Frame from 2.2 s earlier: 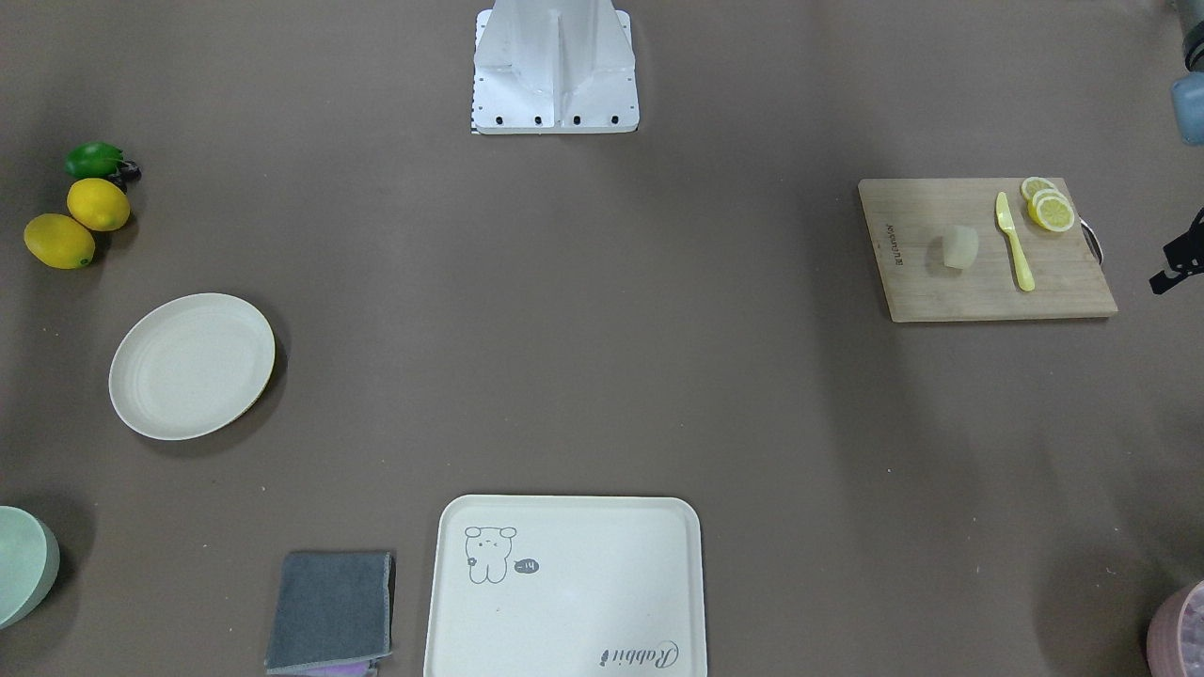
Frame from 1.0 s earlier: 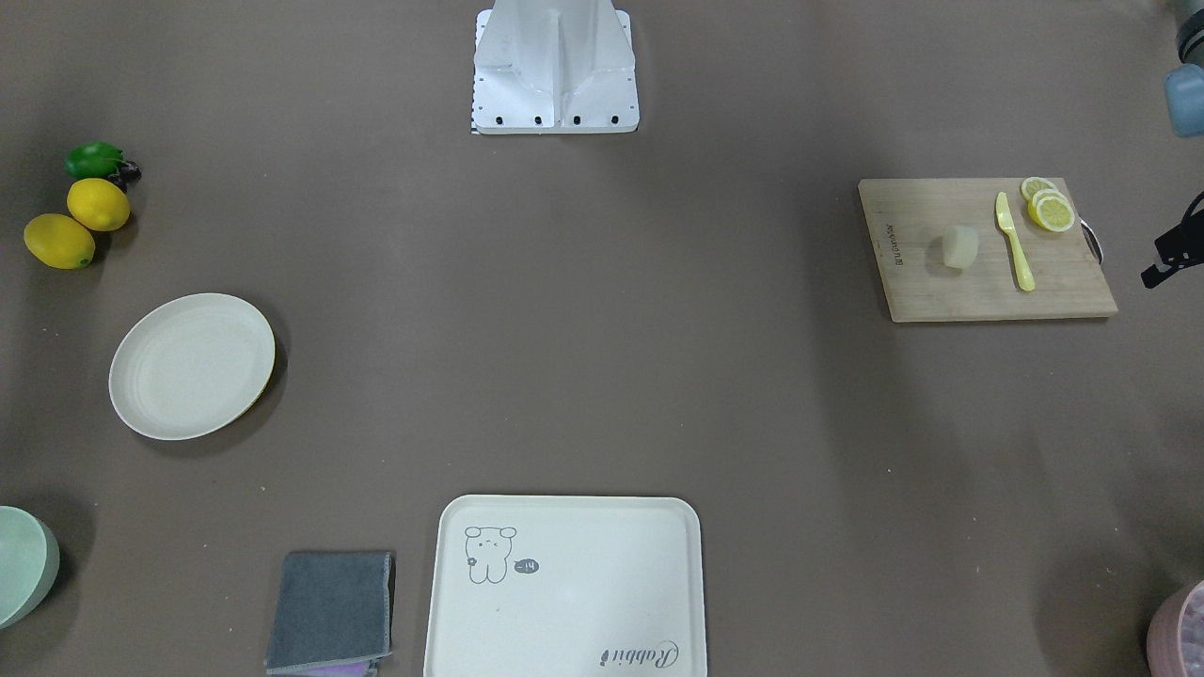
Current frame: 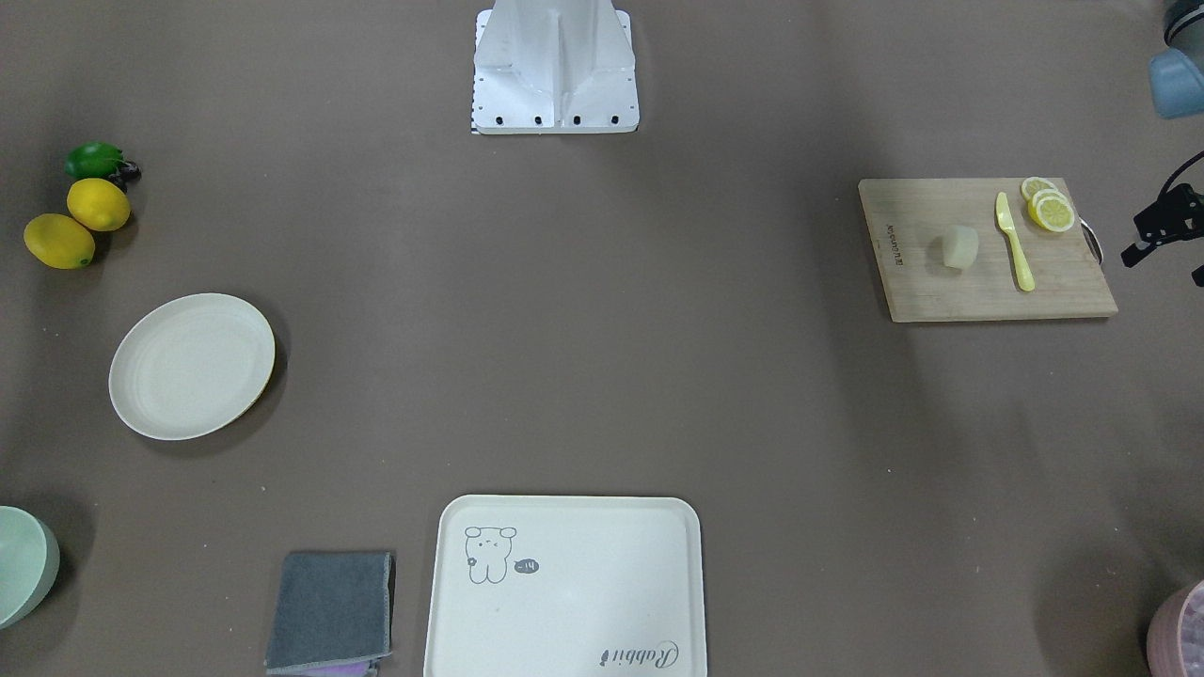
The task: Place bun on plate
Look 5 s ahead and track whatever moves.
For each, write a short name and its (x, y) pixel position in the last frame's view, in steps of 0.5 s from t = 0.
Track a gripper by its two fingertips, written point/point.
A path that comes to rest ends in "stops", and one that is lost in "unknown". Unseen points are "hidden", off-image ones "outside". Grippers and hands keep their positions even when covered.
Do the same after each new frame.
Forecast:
round cream plate: (192, 367) (192, 367) (192, 367) (191, 364) (190, 362) (230, 355) (349, 335) (456, 309) (544, 275) (566, 266) (568, 266)
pale bun: (959, 246) (959, 246) (959, 246) (959, 246) (959, 246) (959, 246) (959, 246) (959, 246) (959, 246) (946, 249) (927, 253)
robot's left gripper: (1195, 281)/(1129, 263) (1177, 281)/(1113, 265) (1168, 281)/(1106, 268) (1168, 284)/(1107, 271) (1167, 284)/(1106, 273) (1124, 280)/(1069, 276) (1038, 267)/(983, 268) (1005, 244)/(949, 243) (988, 243)/(938, 240) (971, 249)/(939, 247) (951, 249)/(940, 248)
robot's right gripper: outside outside (86, 355)/(20, 369) (130, 363)/(82, 372) (126, 367)/(101, 370) (138, 374)/(134, 375) (259, 355)/(256, 355) (414, 296)/(411, 296) (490, 265)/(487, 265) (514, 259)/(498, 261) (507, 261)/(454, 266)

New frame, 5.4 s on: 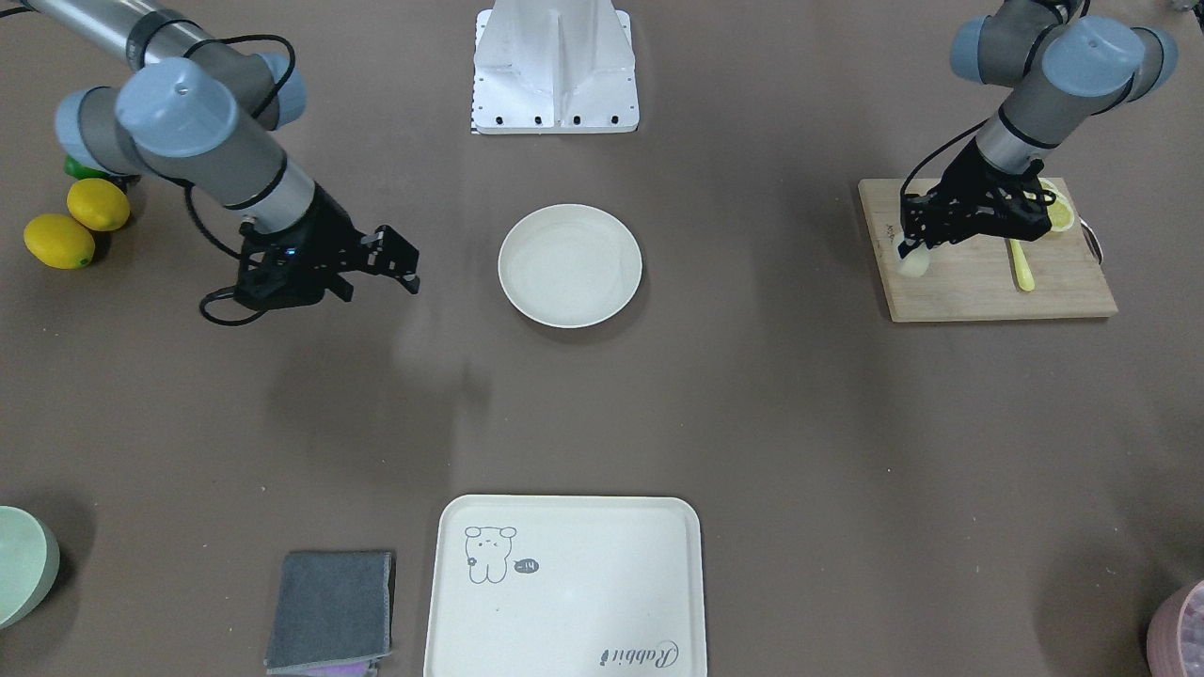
pale bun: (914, 256) (789, 271) (716, 270) (648, 267) (580, 264) (570, 262) stops
robot's left gripper: (916, 256)/(906, 255) (791, 273)/(780, 272) (652, 271)/(639, 271) (591, 268)/(577, 268) (584, 261)/(563, 262) (589, 258)/(549, 258) (656, 249)/(591, 251) (931, 281)/(850, 276) (1202, 297)/(1119, 280) outside outside
robot's right gripper: (420, 289)/(359, 295) (222, 319)/(154, 331) (115, 328)/(38, 341) (97, 327)/(19, 339) (97, 327)/(19, 339) (98, 326)/(20, 339) (76, 319)/outside (15, 314)/outside outside outside outside

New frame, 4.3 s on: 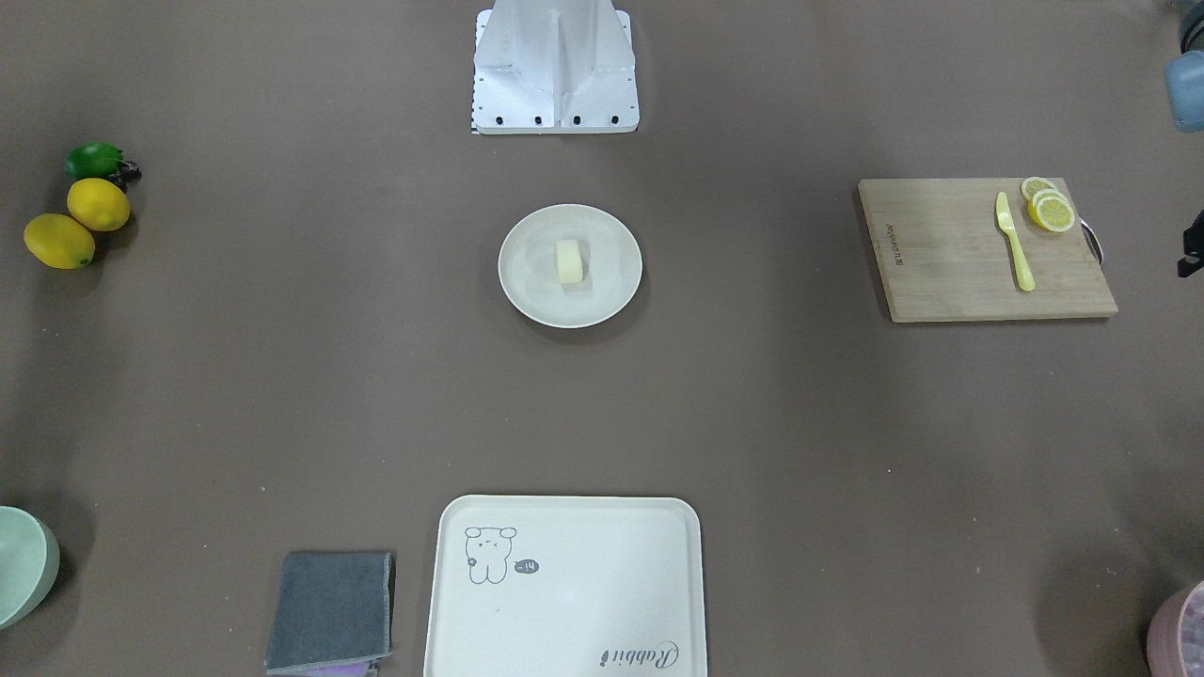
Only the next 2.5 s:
robot's left gripper: outside/(1179, 272) outside stops

